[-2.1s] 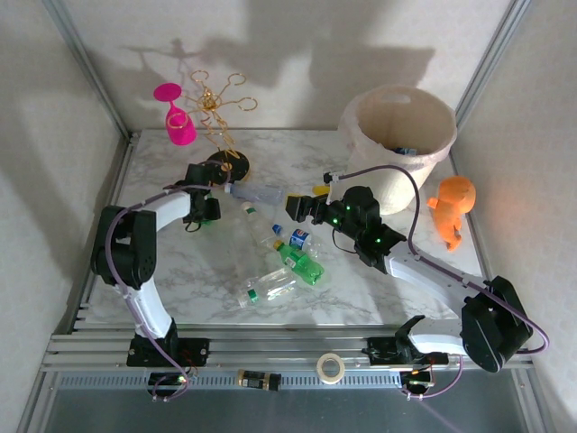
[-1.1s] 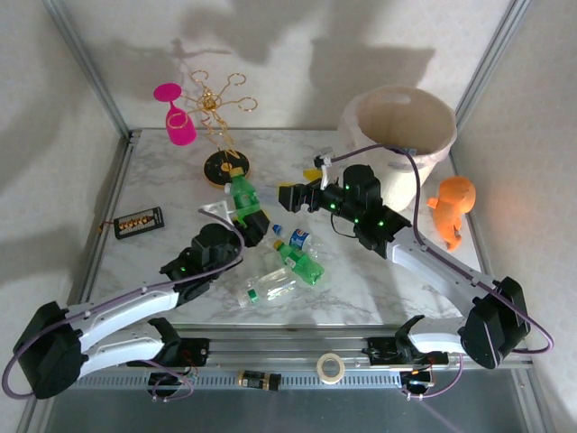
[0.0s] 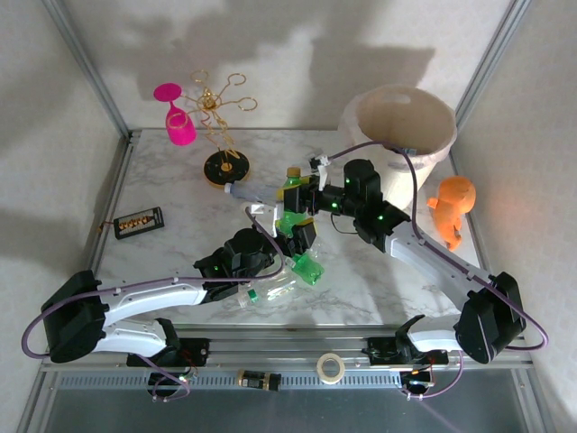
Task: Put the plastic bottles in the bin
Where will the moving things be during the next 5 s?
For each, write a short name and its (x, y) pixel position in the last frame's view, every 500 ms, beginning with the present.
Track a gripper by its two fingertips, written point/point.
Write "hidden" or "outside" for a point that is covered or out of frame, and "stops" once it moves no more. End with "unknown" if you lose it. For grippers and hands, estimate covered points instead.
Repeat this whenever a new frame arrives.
green bottle with yellow cap: (292, 200) (342, 145) (393, 114) (395, 135) (371, 135) hidden (384, 137) stops
blue-tinted clear bottle: (255, 192) (255, 192) (255, 192) (255, 192) (255, 192) (255, 192) (255, 192) (255, 192) (255, 192) (252, 184) (258, 177)
robot's left gripper: (285, 211)/(312, 219) (256, 208)/(285, 208) (226, 213)/(249, 205) (216, 219)/(237, 208) (207, 216)/(227, 203) (203, 217)/(224, 202) (194, 214)/(213, 196) (195, 219)/(214, 201) (191, 224)/(209, 205) stops
robot's right gripper: (279, 192)/(287, 186) (327, 132)/(339, 130) (399, 88)/(415, 91) (392, 101)/(416, 108) (396, 90)/(430, 97) (328, 139)/(360, 133) (273, 200)/(298, 186) (256, 199)/(278, 182) (253, 201)/(273, 184) (255, 203)/(271, 188) (262, 201)/(272, 192)

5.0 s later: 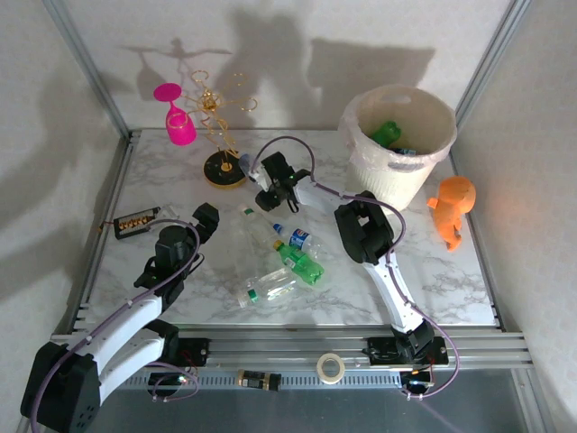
blue-tinted clear bottle: (258, 177) (273, 172) (287, 147) (348, 107) (406, 102) (411, 111) hidden hidden (393, 128) stops
robot's left gripper: (192, 225)/(209, 206) (197, 224)/(213, 205) (209, 223)/(226, 206) (233, 209)/(253, 196) (234, 207)/(256, 196) (231, 207)/(253, 195) (230, 207)/(252, 195) (225, 218)/(248, 206) (228, 248)/(254, 238) (229, 265)/(257, 257) (231, 267)/(250, 261)
robot's right gripper: (263, 201)/(272, 192) (275, 200)/(284, 192) (286, 180)/(297, 173) (333, 143)/(347, 138) (382, 133)/(397, 132) (388, 136)/(410, 138) (386, 131)/(419, 136) (364, 122)/(396, 125) (303, 171)/(331, 163) (291, 194)/(319, 185) (296, 193)/(325, 185)

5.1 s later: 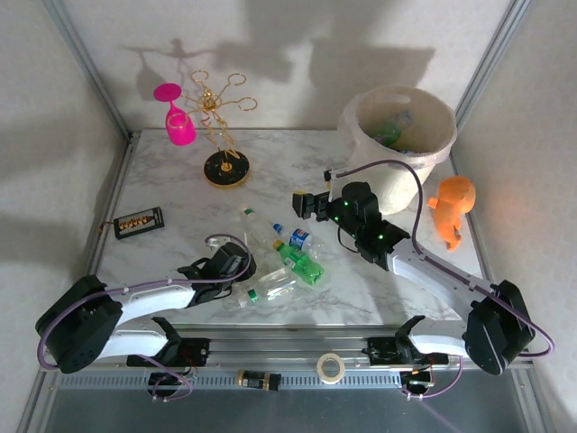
clear bottle with white label: (239, 247) (231, 232) (226, 200) (251, 200) (276, 200) (291, 202) (314, 185) (347, 154) (406, 115) (415, 114) (395, 127)
robot's left gripper: (233, 266)/(248, 261) (228, 253)/(242, 248) (231, 223)/(243, 218) (270, 210)/(283, 211) (285, 223)/(298, 226) (292, 221)/(306, 224) (287, 220)/(309, 226) (261, 214)/(290, 213) (247, 225)/(275, 219) (241, 227)/(269, 219) (231, 226)/(257, 217)
robot's right gripper: (297, 193)/(326, 185) (300, 195)/(330, 189) (312, 188)/(341, 183) (299, 200)/(320, 190) (285, 205)/(299, 196) (288, 198)/(298, 195) (292, 197)/(301, 195) (334, 151)/(347, 147) (405, 98)/(422, 100) (414, 99)/(432, 103) (405, 102)/(434, 109)

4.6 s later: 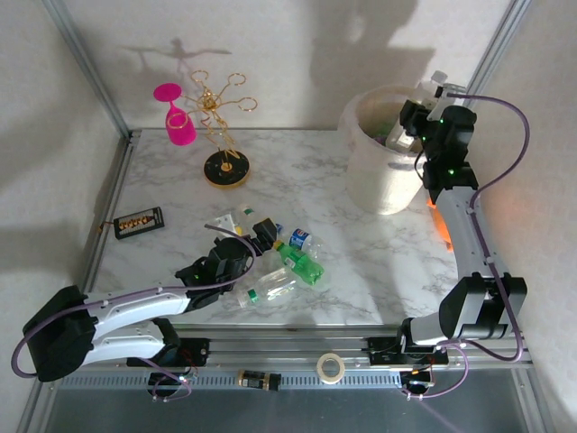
clear bottle with white label: (415, 115) (390, 130) hidden hidden (380, 135) stops
bottle with blue label and cap: (299, 239) (299, 239) (299, 239) (299, 239) (299, 239) (300, 238) (304, 226) (322, 189) (341, 153) (372, 114) (418, 108)
robot's left gripper: (240, 227)/(267, 219) (229, 225)/(255, 215) (222, 221)/(247, 209) (209, 216)/(232, 201) (209, 218)/(230, 201) (211, 219)/(231, 202) (210, 221)/(229, 204) (209, 223)/(228, 205) (212, 223)/(230, 205) (221, 224)/(239, 209) (226, 225)/(244, 210)
robot's right gripper: (412, 103)/(429, 107) (406, 94)/(439, 102) (383, 94)/(417, 96) (301, 177)/(328, 168) (296, 227)/(322, 216) (299, 244)/(321, 232) (304, 245)/(323, 235) (305, 244)/(320, 235) (306, 199)/(324, 190) (367, 129)/(391, 126) (413, 123)/(435, 128)

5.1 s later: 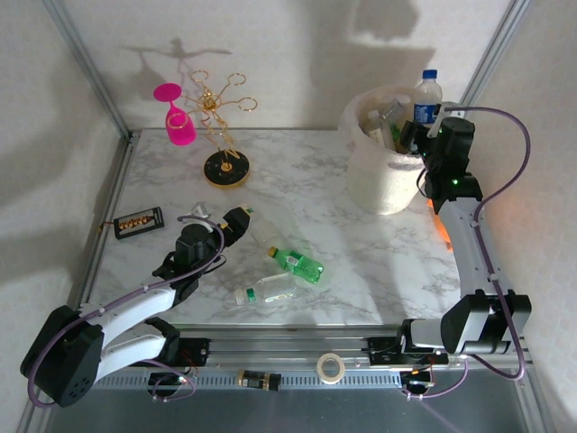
bottle with blue label and cap: (426, 109) (422, 112) (407, 143) hidden hidden (406, 147) stops
clear bottle with green neck band: (261, 226) (261, 226) (261, 226) (261, 226) (261, 226) (261, 226) (261, 226) (261, 226) (261, 221) (257, 201) (262, 190)
robot's left gripper: (227, 225)/(244, 211) (227, 226)/(245, 212) (231, 231)/(250, 217) (238, 229)/(257, 215) (237, 237)/(259, 223) (245, 243)/(270, 229) (256, 242)/(283, 229) (253, 242)/(278, 231) (253, 239)/(270, 232) (252, 227)/(268, 221) (260, 208)/(276, 206)
robot's right gripper: (411, 125)/(433, 131) (407, 127)/(429, 134) (402, 124)/(435, 134) (407, 117)/(441, 126) (334, 152)/(364, 149) (311, 197)/(339, 193) (314, 195)/(342, 193) (318, 197)/(347, 196) (319, 198)/(348, 196) (319, 196)/(347, 196) (305, 195)/(328, 193)

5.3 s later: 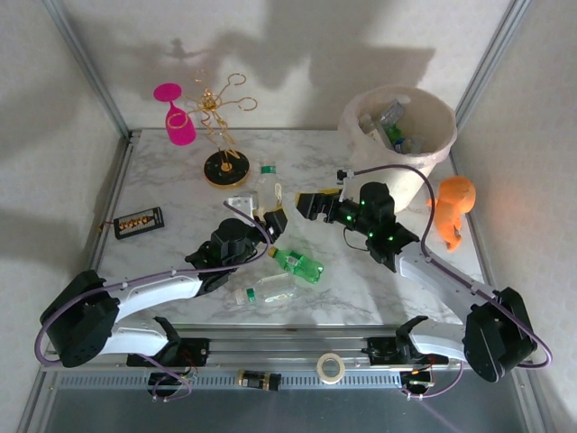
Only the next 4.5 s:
clear bottle with green neck band: (269, 189) (286, 191) (292, 194) (298, 188) (326, 160) (389, 108) (406, 114) (395, 127) (389, 131) (388, 128)
robot's left gripper: (266, 207)/(282, 208) (279, 210)/(296, 215) (284, 213)/(301, 220) (269, 211)/(297, 219) (231, 214)/(256, 208) (226, 222)/(247, 213) (229, 229)/(250, 219) (229, 229)/(250, 219) (230, 230)/(250, 220) (219, 228)/(239, 214)
robot's right gripper: (296, 196)/(317, 193) (281, 200)/(296, 196) (281, 200)/(291, 199) (283, 198)/(293, 197) (306, 158)/(321, 155) (377, 102)/(396, 105) (397, 113)/(412, 119) (387, 118)/(406, 127) (401, 103)/(424, 110) (319, 161)/(338, 155)

